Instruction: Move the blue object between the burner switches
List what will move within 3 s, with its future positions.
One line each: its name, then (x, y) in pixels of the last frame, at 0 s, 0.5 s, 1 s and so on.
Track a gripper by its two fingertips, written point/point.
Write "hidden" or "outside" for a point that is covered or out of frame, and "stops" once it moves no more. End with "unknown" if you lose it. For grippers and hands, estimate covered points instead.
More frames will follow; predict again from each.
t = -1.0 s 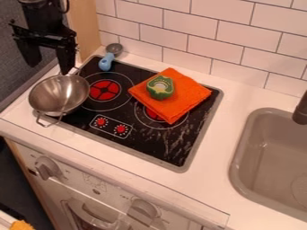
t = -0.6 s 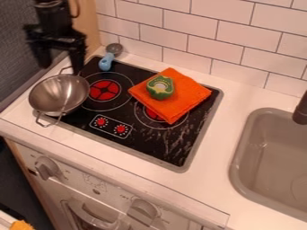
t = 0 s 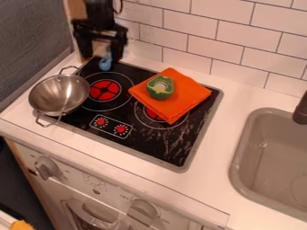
blue-handled spoon: (110, 56) (110, 56) (107, 65) (103, 85) (98, 106) (97, 123) (106, 122)
black robot gripper: (87, 57)/(116, 60) (91, 71)/(117, 69) (90, 79)/(110, 78) (82, 100)/(101, 103) (74, 121)/(92, 127) (70, 138)/(87, 146) (81, 137)/(97, 146)

